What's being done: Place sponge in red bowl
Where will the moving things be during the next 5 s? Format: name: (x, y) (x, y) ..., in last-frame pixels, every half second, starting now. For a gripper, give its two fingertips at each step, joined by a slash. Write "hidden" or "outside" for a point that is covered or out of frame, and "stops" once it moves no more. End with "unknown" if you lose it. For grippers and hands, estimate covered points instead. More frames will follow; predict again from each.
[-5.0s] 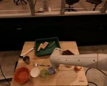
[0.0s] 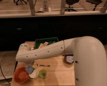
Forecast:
blue sponge: (30, 70) (29, 70) (29, 70) (28, 71) (27, 71) (27, 71) (26, 71) (26, 72) (25, 72) (24, 72) (23, 72)
robot's right gripper: (32, 67)/(31, 66) (30, 68)/(29, 67) (29, 68)/(28, 67) (28, 68)/(27, 68) (27, 68)/(26, 68) (27, 69)/(25, 69) (26, 69)/(25, 69) (26, 70)/(25, 69) (26, 69)/(25, 69) (26, 70)/(24, 69) (24, 70)/(23, 69)

